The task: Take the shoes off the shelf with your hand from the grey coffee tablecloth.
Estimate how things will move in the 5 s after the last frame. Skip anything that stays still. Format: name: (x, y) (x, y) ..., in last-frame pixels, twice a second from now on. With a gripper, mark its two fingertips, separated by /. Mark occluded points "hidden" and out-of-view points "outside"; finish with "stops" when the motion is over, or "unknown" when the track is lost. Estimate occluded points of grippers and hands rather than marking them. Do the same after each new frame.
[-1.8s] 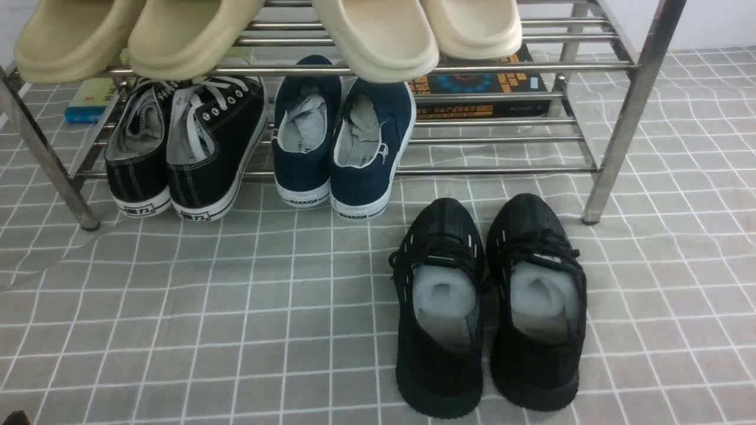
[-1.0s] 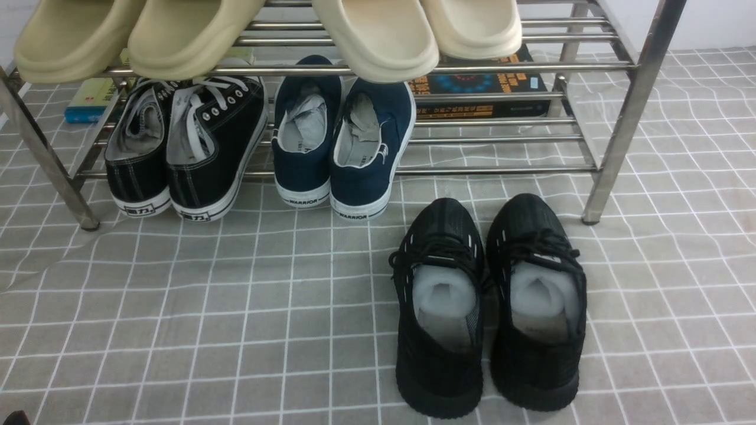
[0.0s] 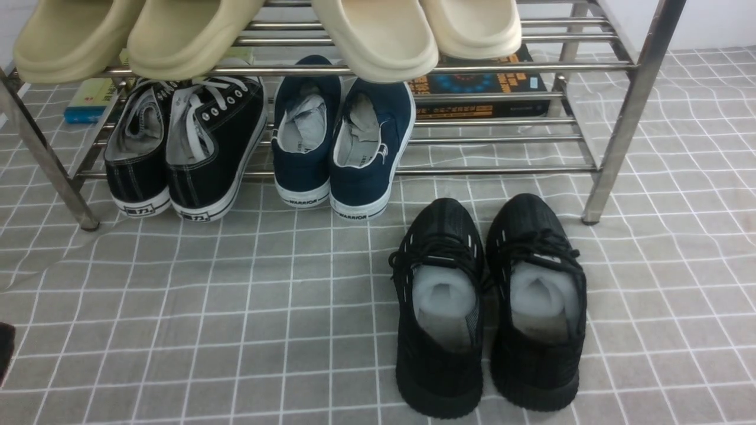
black canvas sneaker with white laces: (143, 143) (143, 143) (143, 143) (143, 143) (143, 143) (141, 146) (97, 232) (54, 318) (48, 331) stops
robot's left gripper: outside (46, 320)/(54, 314) (71, 187)/(110, 142) (73, 180)/(107, 136) (86, 199)/(114, 155) (108, 196)/(118, 172) (42, 228)/(44, 226) outside outside (118, 171)/(158, 145) (174, 180)/(202, 159)

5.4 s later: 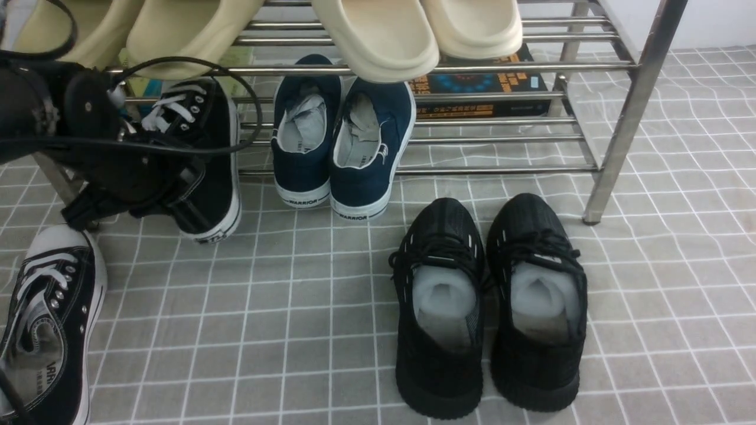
black canvas sneaker with white laces: (195, 158) (132, 229) (148, 270) (142, 316) stops
robot's left gripper: (175, 200)/(176, 199) (76, 260)/(78, 259) (103, 340)/(105, 339) (93, 371)/(96, 369) (91, 378)/(119, 367) (54, 356)/(61, 355) (88, 359)/(89, 359) (89, 377)/(91, 377) (13, 388)/(16, 388) outside outside

